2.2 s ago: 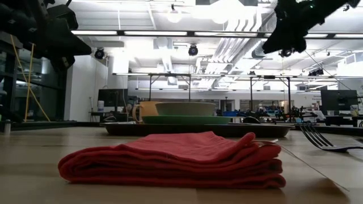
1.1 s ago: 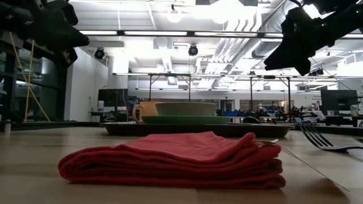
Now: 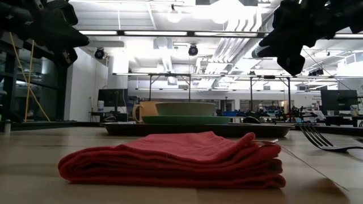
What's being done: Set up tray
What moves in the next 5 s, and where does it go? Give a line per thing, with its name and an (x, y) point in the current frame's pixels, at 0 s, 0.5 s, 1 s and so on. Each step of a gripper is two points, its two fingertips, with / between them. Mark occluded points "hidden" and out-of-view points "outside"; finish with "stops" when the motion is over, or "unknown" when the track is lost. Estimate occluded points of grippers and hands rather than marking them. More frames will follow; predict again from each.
robot's left gripper: (88, 44)/(86, 39) (87, 43)/(85, 38) (87, 40)/(84, 36) (81, 30)/(77, 26) (89, 37)/(86, 34) (82, 33)/(80, 30) (73, 34)/(70, 30) (68, 36)/(65, 32) (65, 34)/(61, 30) stops
robot's right gripper: (259, 45)/(258, 52) (267, 37)/(265, 46) (254, 27)/(253, 37) (240, 25)/(239, 35) (238, 22)/(237, 31) (236, 31)/(237, 40) (234, 51)/(237, 60) (212, 77)/(218, 85) (209, 92)/(217, 99) (217, 98)/(225, 105) (218, 98)/(226, 105)

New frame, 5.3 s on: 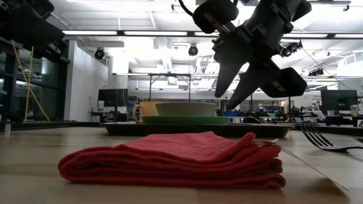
red folded cloth napkin: (175, 160) (175, 160) (175, 160) (175, 160) (175, 160) (163, 163) (143, 169) (135, 171) (135, 171) (153, 163) (173, 155)
robot's right gripper: (217, 98)/(226, 105) (204, 82)/(218, 97) (206, 106)/(222, 121) (208, 121)/(224, 133) (211, 125)/(227, 136) (196, 141)/(214, 155) (198, 146)/(215, 158) (207, 154)/(208, 155) (206, 154)/(206, 154) (207, 142)/(208, 142) (212, 118)/(212, 118)

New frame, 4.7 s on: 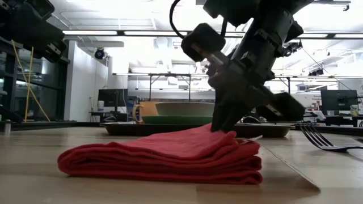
red folded cloth napkin: (166, 157) (178, 153) (228, 144) (267, 137) (265, 132) (265, 126) (265, 120) (268, 113) (255, 104) (261, 106) (267, 107)
robot's right gripper: (214, 132)/(214, 133) (215, 118)/(215, 118) (247, 112)/(247, 112) (252, 108)/(252, 108) (249, 113)/(249, 113) (243, 96)/(243, 96) (250, 96)/(250, 96) (253, 86)/(253, 86) (251, 68)/(251, 68) (251, 72)/(251, 72) (260, 81)/(260, 81)

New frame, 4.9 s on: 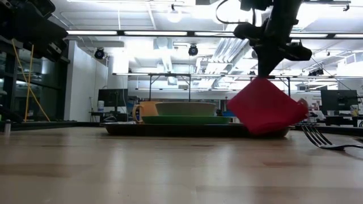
red folded cloth napkin: (267, 107) (269, 108) (267, 111) (265, 114) (265, 118) (266, 121) (264, 122) (261, 122) (259, 124) stops
robot's right gripper: (260, 80)/(260, 80) (262, 84)/(262, 84) (260, 86)/(260, 86) (260, 99)/(260, 99) (256, 99)/(256, 99) (260, 114)/(260, 114) (256, 112)/(256, 112) (256, 118)/(256, 118) (256, 118)/(256, 118) (254, 123)/(254, 123) (255, 123)/(255, 123)

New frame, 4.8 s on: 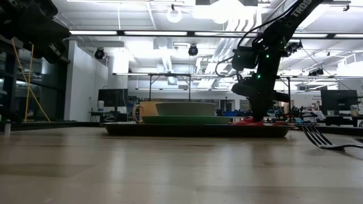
robot's right gripper: (255, 123)/(255, 123) (255, 123)/(255, 123) (251, 122)/(251, 122) (255, 123)/(255, 123) (252, 122)/(252, 122) (253, 122)/(253, 122) (251, 122)/(255, 123) (253, 123)/(257, 123) (253, 119)/(257, 119) (251, 101)/(255, 102) (254, 90)/(257, 92)

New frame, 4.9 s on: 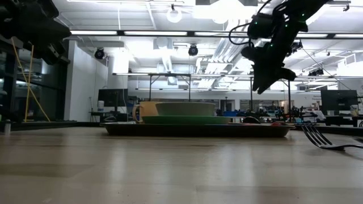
robot's left gripper: (70, 35)/(67, 31) (70, 35)/(67, 31) (70, 36)/(67, 31) (69, 37)/(67, 33) (69, 37)/(67, 33) (69, 37)/(66, 33) (69, 37)/(66, 33) (76, 40)/(73, 36) (75, 44)/(72, 41) (74, 45)/(72, 42) (71, 46)/(69, 43)
robot's right gripper: (253, 92)/(257, 93) (261, 90)/(265, 92) (274, 87)/(278, 89) (296, 80)/(301, 83) (315, 74)/(320, 78) (319, 64)/(325, 69) (332, 68)/(339, 73) (336, 77)/(344, 82) (340, 91)/(349, 97) (359, 117)/outside outside

